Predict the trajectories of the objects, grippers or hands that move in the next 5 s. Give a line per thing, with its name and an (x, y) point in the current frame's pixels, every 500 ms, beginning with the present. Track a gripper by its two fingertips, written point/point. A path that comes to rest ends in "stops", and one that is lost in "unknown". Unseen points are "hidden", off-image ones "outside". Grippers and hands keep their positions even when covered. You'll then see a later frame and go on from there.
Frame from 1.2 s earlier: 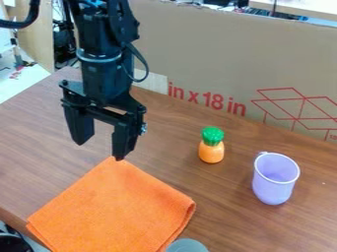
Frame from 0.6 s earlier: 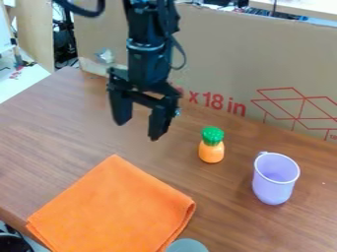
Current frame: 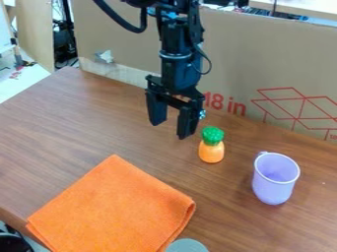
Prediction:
orange toy pineapple with green top: (212, 145) (212, 145) (212, 145) (211, 145) (191, 139) (143, 125) (94, 110) (38, 120) (4, 127) (1, 133) (0, 136)
black robot gripper: (156, 124)/(182, 138) (172, 129)/(196, 144) (189, 133)/(212, 148) (196, 134)/(217, 147) (177, 132)/(197, 142) (127, 119)/(150, 128) (77, 107)/(103, 113) (29, 115)/(46, 122) (0, 121)/(9, 128) (0, 123)/(3, 131) (0, 124)/(0, 133)

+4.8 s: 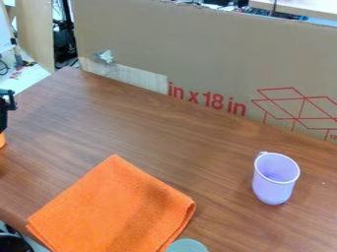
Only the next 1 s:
black robot gripper: (0, 124)/(0, 133) outside (0, 104)/(0, 113)

